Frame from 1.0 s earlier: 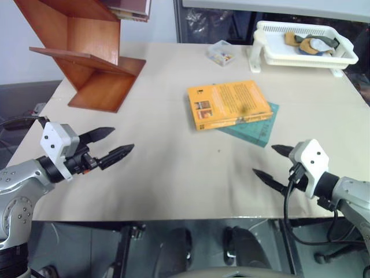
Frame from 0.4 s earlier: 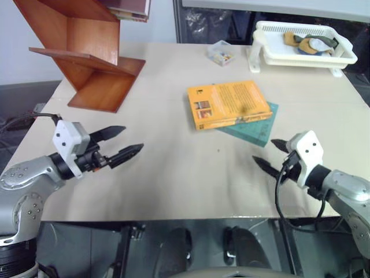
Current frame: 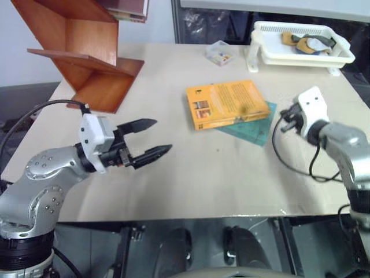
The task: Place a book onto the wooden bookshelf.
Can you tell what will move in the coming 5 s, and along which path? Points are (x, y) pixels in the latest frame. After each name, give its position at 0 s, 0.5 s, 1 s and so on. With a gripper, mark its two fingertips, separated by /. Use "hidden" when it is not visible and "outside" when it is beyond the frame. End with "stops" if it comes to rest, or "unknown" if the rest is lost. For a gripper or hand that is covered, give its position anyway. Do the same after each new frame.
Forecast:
orange book: (229, 104) (229, 104) (220, 104) (213, 103) (206, 100) (209, 101) (212, 103) (212, 103) (213, 103) stops
left gripper: (157, 121)/(172, 145) (168, 132)/(183, 156) (172, 131)/(186, 155) (171, 130)/(186, 153) (168, 129)/(185, 148) (175, 127)/(193, 131) (188, 125)/(199, 117) (194, 124)/(204, 108) (195, 121)/(203, 105) (201, 118)/(209, 103) (202, 115)/(209, 102)
right gripper: (286, 107)/(280, 115) (274, 100)/(268, 107) (267, 110)/(261, 117) (258, 113)/(252, 119) (250, 111)/(244, 118) (267, 114)/(250, 126) (264, 131)/(240, 155) (260, 129)/(236, 152) (261, 128)/(237, 151) stops

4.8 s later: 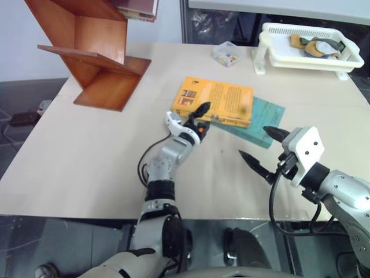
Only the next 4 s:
orange book: (214, 101) (216, 101) (220, 92) (211, 73) (157, 44) (97, 37) (83, 45) (82, 47) (81, 48)
left gripper: (202, 117)/(210, 103) (203, 113)/(208, 101) (205, 107)/(210, 96) (188, 88)/(194, 85) (129, 52)/(135, 60) (79, 34)/(80, 44) (70, 42)/(71, 54) (109, 92)/(118, 106) (140, 137)/(157, 154)
right gripper: (262, 127)/(239, 150) (264, 126)/(239, 149) (263, 125)/(238, 148) (258, 122)/(234, 145) (245, 106)/(222, 132) (226, 76)/(203, 109) (214, 60)/(190, 93) (233, 99)/(213, 126) (253, 136)/(235, 160)

